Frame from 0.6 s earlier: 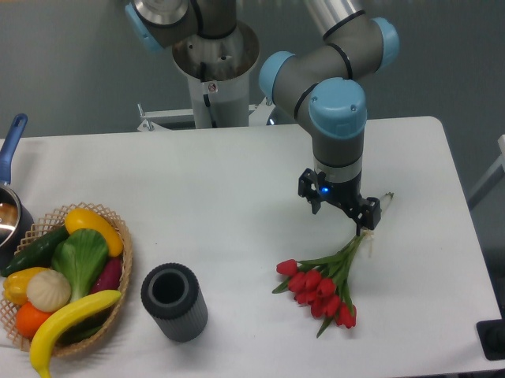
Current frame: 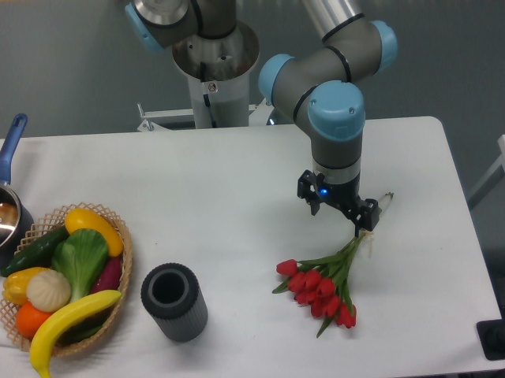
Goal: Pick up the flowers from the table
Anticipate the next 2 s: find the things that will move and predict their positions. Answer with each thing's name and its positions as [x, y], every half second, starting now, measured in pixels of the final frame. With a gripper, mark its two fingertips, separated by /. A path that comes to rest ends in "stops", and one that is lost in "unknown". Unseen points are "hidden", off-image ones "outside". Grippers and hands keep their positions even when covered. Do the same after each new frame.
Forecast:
gripper: [358, 231]/[317, 211] [352, 240]/[314, 221] [367, 254]/[328, 235] [360, 261]/[324, 241] [348, 247]/[348, 247]

